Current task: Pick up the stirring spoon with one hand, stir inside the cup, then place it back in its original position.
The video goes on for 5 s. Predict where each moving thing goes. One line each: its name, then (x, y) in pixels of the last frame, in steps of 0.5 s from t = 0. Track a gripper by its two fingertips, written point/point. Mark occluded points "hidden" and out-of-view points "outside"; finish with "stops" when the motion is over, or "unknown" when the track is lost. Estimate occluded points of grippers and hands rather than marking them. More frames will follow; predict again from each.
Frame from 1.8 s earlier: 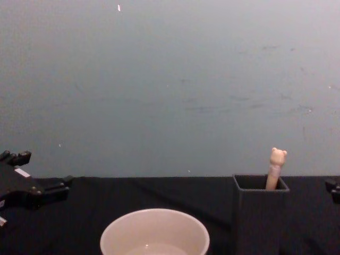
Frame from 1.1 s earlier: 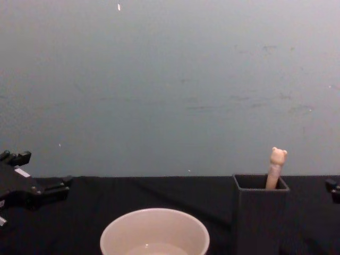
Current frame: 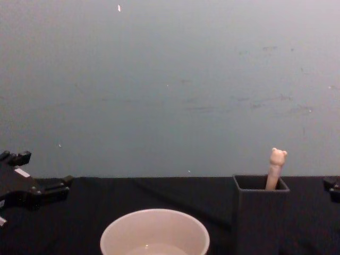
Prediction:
metal spoon with bear-shaped handle: (268, 202) (268, 202) (268, 202) (268, 202) (268, 202) (268, 202) (268, 201) (269, 167) (270, 119) (237, 101) (191, 135)
robot's right gripper: (330, 184)/outside (310, 175)/outside (275, 164)/(308, 153) (250, 163)/(282, 153) (247, 164)/(279, 153) (252, 161)/(273, 155) (261, 159)/(268, 157) (258, 144)/(265, 142) (269, 66)/(276, 65) (241, 44)/(249, 42) (180, 82)/(187, 79)

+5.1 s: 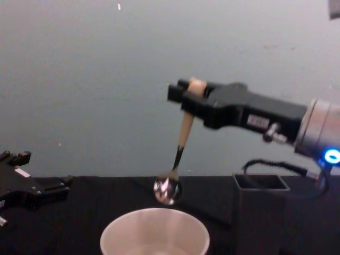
metal spoon with bear-shaped handle: (181, 143) (164, 182) (153, 209) (166, 209) (169, 227) (144, 234) (156, 214) (173, 214) (180, 224) (157, 230) (150, 219)
robot's right gripper: (172, 94)/(179, 90) (145, 137)/(152, 131) (136, 167)/(143, 159) (147, 167)/(154, 159) (155, 181)/(161, 171) (124, 189)/(131, 179) (138, 171)/(146, 163) (154, 168)/(161, 161) (169, 179)/(175, 170) (133, 191)/(141, 182) (133, 174)/(140, 166)

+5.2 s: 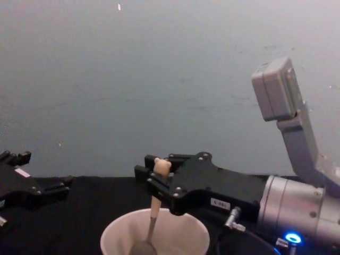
metal spoon with bear-shaped handle: (154, 214) (168, 209) (178, 213) (174, 214) (162, 208) (156, 203) (171, 205) (177, 215) (169, 231) (155, 221) (166, 210)
robot's right gripper: (141, 172)/(148, 164) (154, 168)/(161, 161) (166, 164)/(172, 156) (146, 186)/(153, 176) (117, 176)/(125, 166) (142, 162)/(149, 154) (153, 163)/(160, 155) (163, 172)/(169, 163) (151, 189)/(157, 178) (132, 177)/(139, 168) (152, 168)/(159, 159)

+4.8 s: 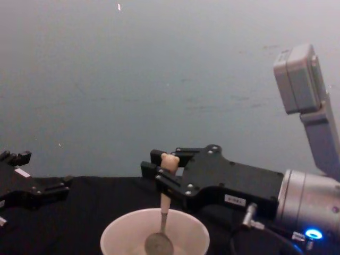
metal spoon with bear-shaped handle: (165, 209) (168, 211) (204, 175) (239, 139) (261, 129) (261, 158) (261, 186) (266, 198) (268, 202) stops
robot's right gripper: (147, 167)/(154, 158) (151, 168)/(158, 160) (152, 158)/(159, 150) (237, 50)/(245, 45) (256, 75)/(264, 70) (251, 105)/(259, 100) (250, 141)/(258, 137) (256, 156)/(264, 152) (257, 162)/(265, 158) (250, 163)/(268, 155) (242, 166)/(276, 151)

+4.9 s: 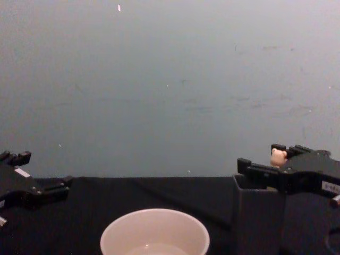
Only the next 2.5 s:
robot's right gripper: (243, 165)/(274, 151) (265, 90)/(306, 80) (305, 135)/outside (297, 172)/(338, 157) (298, 167)/(339, 153) (299, 166)/(339, 152)

